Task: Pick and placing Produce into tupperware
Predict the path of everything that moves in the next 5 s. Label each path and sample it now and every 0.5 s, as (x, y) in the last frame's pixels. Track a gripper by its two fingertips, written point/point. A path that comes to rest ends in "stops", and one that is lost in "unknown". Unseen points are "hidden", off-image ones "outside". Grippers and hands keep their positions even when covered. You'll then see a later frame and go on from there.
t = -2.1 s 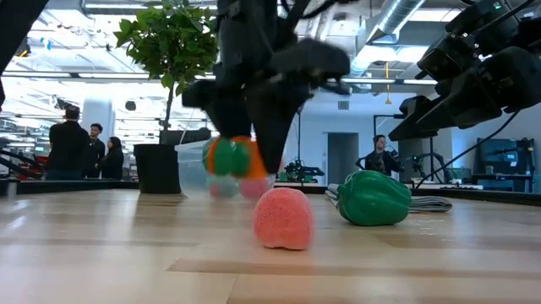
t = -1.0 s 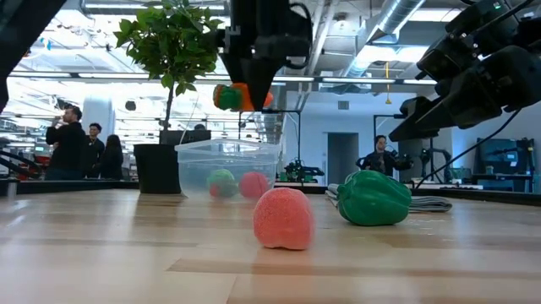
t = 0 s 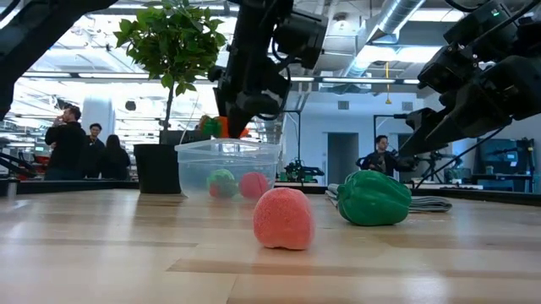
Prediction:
orange toy carrot: (223, 127) (223, 131) (222, 139) (208, 177) (203, 185) stops
robot's left gripper: (224, 131)/(229, 140) (223, 139)/(228, 148) (224, 136)/(231, 148) (227, 125)/(235, 140) (256, 57)/(271, 63) (264, 78)/(280, 83) (235, 78)/(249, 75) (201, 52)/(196, 32) (196, 77)/(199, 69) (196, 85)/(186, 78) (196, 102)/(190, 101)
robot's right gripper: (429, 143)/(402, 155) (429, 144)/(402, 155) (429, 144)/(402, 155) (429, 144)/(402, 155) (428, 143)/(401, 154) (424, 136)/(398, 149) (420, 130)/(395, 145) (409, 110)/(386, 128) (415, 89)/(386, 113) (451, 102)/(423, 130) outside/(534, 102)

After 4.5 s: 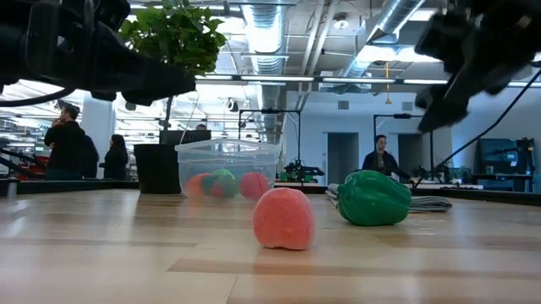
robot's left gripper: (196, 85)/(186, 78) (196, 102)/(190, 101) (199, 105)/(195, 103) (199, 106)/(195, 103) (201, 104)/(199, 98) (202, 103)/(199, 98) (201, 104)/(198, 100) (201, 104)/(198, 100) (201, 105)/(198, 100) (201, 108)/(197, 104) (200, 109)/(197, 105)
robot's right gripper: (451, 102)/(423, 130) outside/(534, 102) outside outside outside outside outside outside outside outside outside

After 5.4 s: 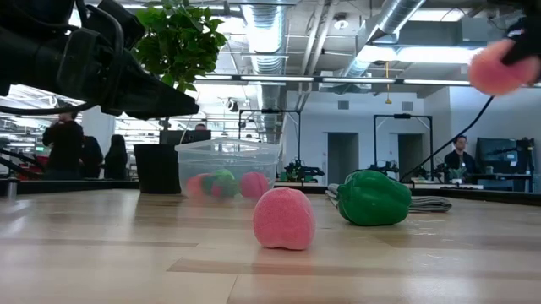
pale pink peach: (503, 68) (386, 35) (338, 66) (290, 96) (250, 103) (227, 121) (229, 133) (232, 155) (234, 164) stops
robot's left gripper: (199, 109)/(195, 104) (176, 100)/(176, 99) (129, 54)/(122, 44) (124, 45)/(116, 36) (124, 44)/(116, 34) (124, 44)/(116, 34) (124, 43)/(116, 34) (124, 44)/(116, 33) (124, 44)/(116, 33) (124, 45)/(115, 35) (144, 38)/(122, 25)
robot's right gripper: (501, 62)/(479, 89) (379, 36)/(373, 51) (325, 56)/(323, 68) (284, 95)/(284, 104) (244, 100)/(244, 110) (222, 118)/(223, 126) (225, 133)/(226, 138) (225, 131)/(225, 137) (223, 122)/(223, 129) (256, 95)/(245, 107) (314, 95)/(291, 115)

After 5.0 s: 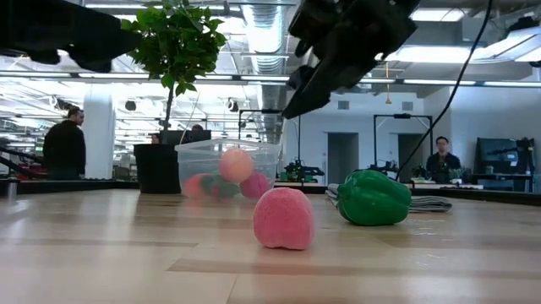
robot's left gripper: (144, 38)/(122, 25) (165, 71)/(142, 64) (167, 72)/(145, 66) (166, 74)/(145, 69) (166, 78)/(144, 74) (166, 78)/(144, 74) (166, 79)/(144, 73) (165, 82)/(143, 77) stops
robot's right gripper: (314, 95)/(291, 115) (361, 92)/(335, 113) (390, 136)/(361, 147) (388, 149)/(366, 155) (382, 143)/(361, 152) (387, 132)/(362, 146) (383, 146)/(357, 158) (375, 168)/(352, 175) (372, 171)/(351, 176) (377, 187)/(355, 191) (377, 187)/(355, 191)

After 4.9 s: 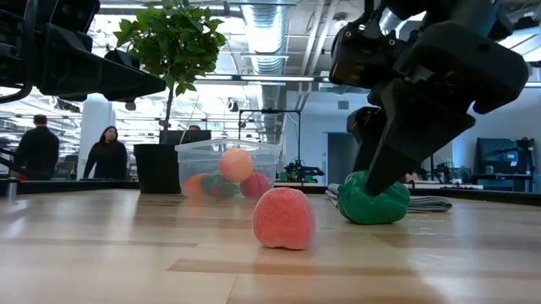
green bell pepper: (373, 198) (377, 198) (381, 198) (380, 198) (380, 191) (376, 157) (371, 125) (363, 104) (355, 83) (344, 67) (320, 70)
robot's left gripper: (166, 85)/(145, 80) (166, 85)/(145, 80) (166, 86)/(145, 81) (166, 87)/(145, 82) (166, 87)/(145, 82) (166, 86)/(145, 82) (166, 87)/(146, 82) (166, 87)/(146, 82) (166, 87)/(145, 82) (166, 88)/(145, 84) (164, 97)/(143, 92)
robot's right gripper: (377, 188)/(355, 191) (385, 211)/(362, 211) (384, 216)/(361, 214) (382, 217)/(362, 215) (383, 217)/(362, 215) (388, 177)/(365, 183) (372, 130)/(350, 142) (355, 95)/(339, 105) (346, 72)/(335, 78) (336, 74)/(328, 79) (310, 77)/(309, 79)

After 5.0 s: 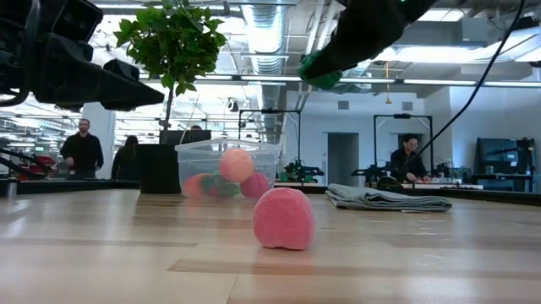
green bell pepper: (320, 70) (303, 70) (287, 69) (262, 99) (238, 114) (228, 120) (229, 127) (230, 130) (230, 130) (219, 146) (210, 163)
robot's left gripper: (164, 97)/(143, 92) (159, 107)/(136, 102) (157, 107)/(133, 101) (158, 106)/(135, 101) stops
robot's right gripper: (310, 77)/(309, 79) (289, 73)/(291, 77) (271, 71)/(274, 78) (248, 95)/(253, 102) (216, 106)/(223, 114) (214, 116)/(222, 126) (215, 126)/(222, 135) (215, 127)/(222, 136) (215, 127)/(222, 136) (215, 124)/(221, 136) (217, 113)/(223, 128)

